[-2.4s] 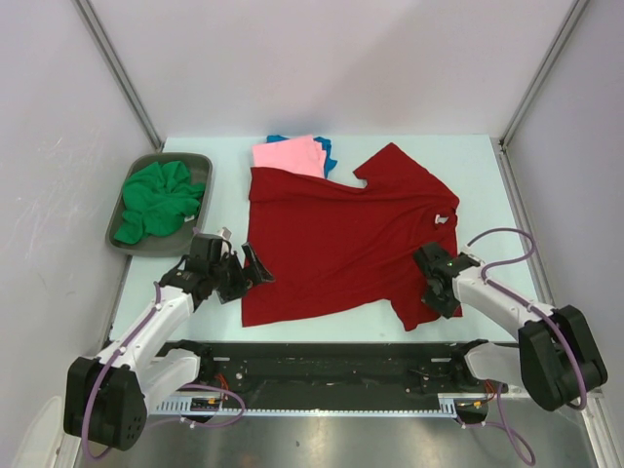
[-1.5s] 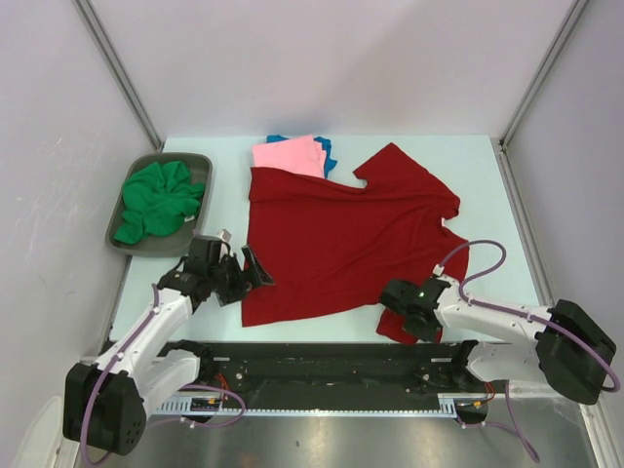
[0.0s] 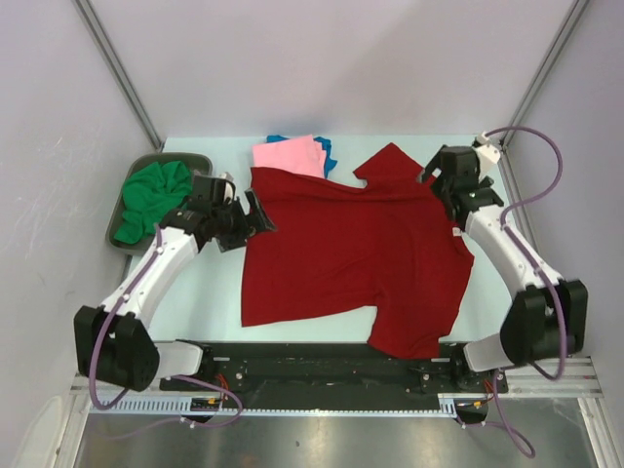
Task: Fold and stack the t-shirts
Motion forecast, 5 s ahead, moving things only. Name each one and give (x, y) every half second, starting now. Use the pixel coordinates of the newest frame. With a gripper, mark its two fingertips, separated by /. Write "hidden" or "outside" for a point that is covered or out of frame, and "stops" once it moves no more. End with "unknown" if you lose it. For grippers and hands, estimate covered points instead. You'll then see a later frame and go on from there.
robot's left gripper: (246, 242)/(274, 228) (248, 232)/(275, 218) (246, 235)/(273, 221) (248, 236)/(275, 222) (250, 238)/(277, 224) (251, 239)/(277, 226) (250, 241)/(277, 227) (249, 240)/(276, 226) (242, 240)/(270, 226) (242, 295)/(270, 283) (243, 325)/(268, 308)
robot's right gripper: (427, 175)/(455, 195) (395, 153)/(410, 169) (375, 120)/(389, 132) (366, 138)/(380, 151) (366, 151)/(380, 165) (369, 143)/(386, 158) (376, 137)/(393, 153) (394, 136)/(411, 155) (402, 106)/(423, 123) (393, 212)/(423, 224) (392, 244)/(422, 255)

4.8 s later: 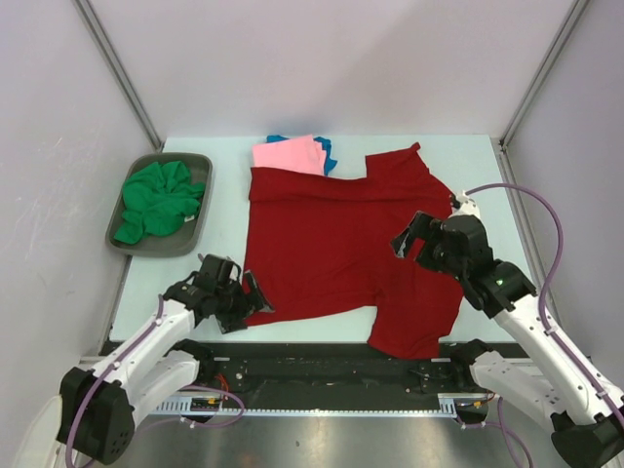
robot's left gripper: (247, 325)/(272, 309) (237, 328)/(261, 311) (249, 318)/(260, 311) (257, 308)/(257, 308) (242, 284)/(242, 284) (231, 278)/(231, 278) (222, 270)/(222, 270) (216, 259)/(216, 259) stops
robot's right gripper: (393, 242)/(424, 252) (385, 259)/(415, 267) (384, 260)/(413, 268) (389, 270)/(420, 279) (400, 306)/(431, 321) (402, 322)/(433, 337) (398, 332)/(432, 344) (398, 344)/(429, 353) (397, 341)/(420, 348) (393, 341)/(407, 345) (386, 342)/(409, 348)

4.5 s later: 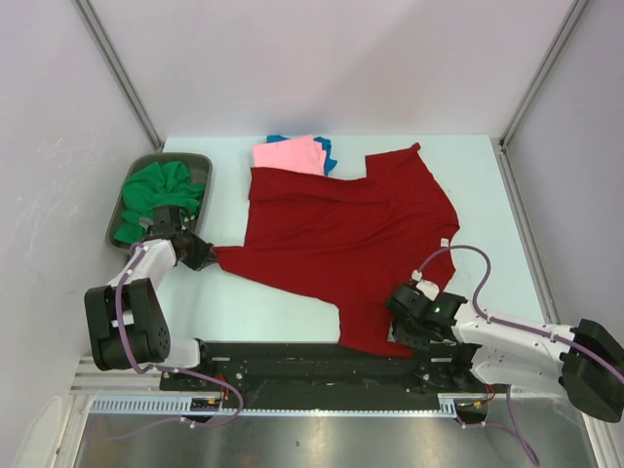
red t-shirt: (351, 244) (351, 244) (351, 244) (350, 240) (351, 238) (353, 237) (351, 232) (352, 222) stops
robot's left gripper: (215, 258)/(215, 258) (215, 259)/(215, 259) (215, 259)/(215, 259) (218, 255)/(218, 255) (223, 259)/(223, 259) (230, 281)/(230, 281) (235, 276)/(235, 276) (241, 258)/(241, 258) (248, 229)/(248, 229) (256, 226)/(256, 226) (237, 244)/(261, 225)
robot's right gripper: (391, 341)/(408, 346) (386, 342)/(408, 348) (387, 343)/(387, 343) (399, 326)/(399, 326) (420, 299)/(420, 299) (439, 297)/(439, 297) (430, 274)/(430, 274) (442, 245)/(442, 245) (430, 235)/(430, 235) (420, 217)/(420, 217) (399, 187)/(421, 205)

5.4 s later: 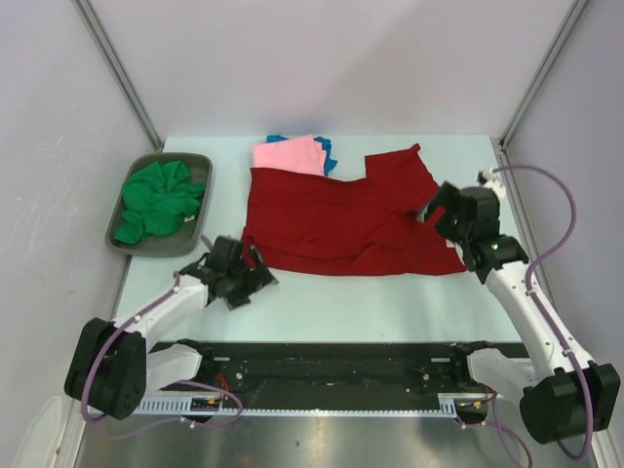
robot's left gripper: (250, 299)/(275, 280) (247, 298)/(264, 272) (246, 281)/(257, 255) (248, 270)/(248, 270) (240, 272)/(242, 267) (237, 274)/(246, 256) (242, 262)/(242, 262) (236, 260)/(236, 260) (237, 259)/(237, 259) (241, 256)/(241, 256) (238, 263)/(238, 263)
robot's right gripper: (421, 210)/(450, 227) (417, 246)/(447, 262) (420, 249)/(450, 266) (421, 251)/(451, 268) (429, 250)/(458, 267) (426, 252)/(456, 269) (426, 253)/(455, 269) (422, 280)/(449, 301) (438, 273)/(455, 299) (442, 256)/(453, 278) (457, 271)/(457, 271)

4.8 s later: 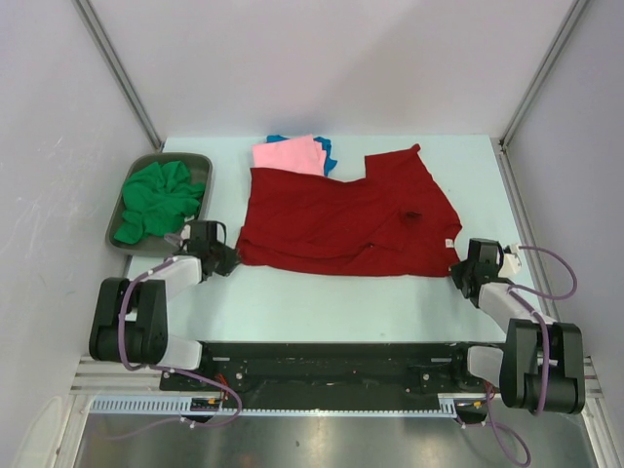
red t-shirt: (353, 218) (353, 229) (353, 240) (353, 249) stops
robot's left gripper: (239, 259)/(239, 259) (234, 272)/(234, 272) (229, 290)/(229, 290) (220, 310)/(235, 287) (225, 284)/(240, 261) (228, 278)/(242, 256) stops
robot's right gripper: (454, 271)/(454, 271) (467, 278)/(467, 278) (469, 294)/(469, 294) (453, 281)/(472, 310) (407, 252)/(430, 272) (395, 251)/(415, 268) (391, 257)/(411, 272) (392, 260)/(412, 275) (390, 263)/(409, 276) (398, 270)/(405, 274) (400, 274)/(400, 274)

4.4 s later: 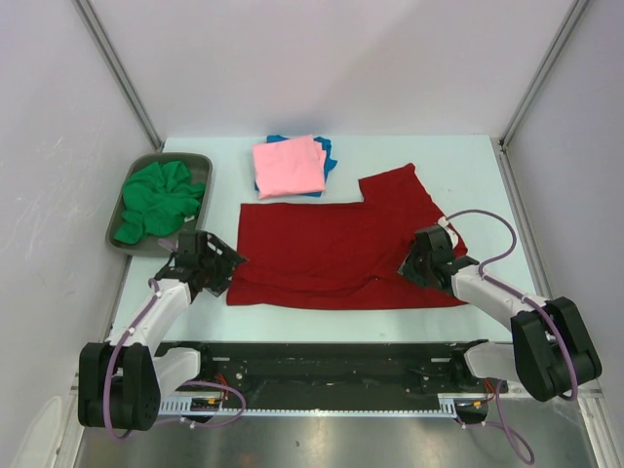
robot's left gripper: (231, 281)/(245, 259) (231, 281)/(245, 259) (231, 281)/(245, 259) (231, 282)/(245, 260) (231, 282)/(246, 260) (231, 284)/(246, 263) (231, 286)/(246, 265) (231, 287)/(246, 266) (231, 287)/(246, 266) (228, 288)/(247, 266) (236, 288)/(255, 268)
robot's right gripper: (398, 270)/(405, 275) (401, 275)/(401, 275) (382, 245)/(382, 245) (355, 222)/(376, 236) (388, 204)/(415, 218) (391, 251)/(420, 264) (377, 244)/(404, 257) (366, 224)/(391, 237) (358, 212)/(382, 224) (362, 197)/(392, 205) (317, 276)/(345, 275)

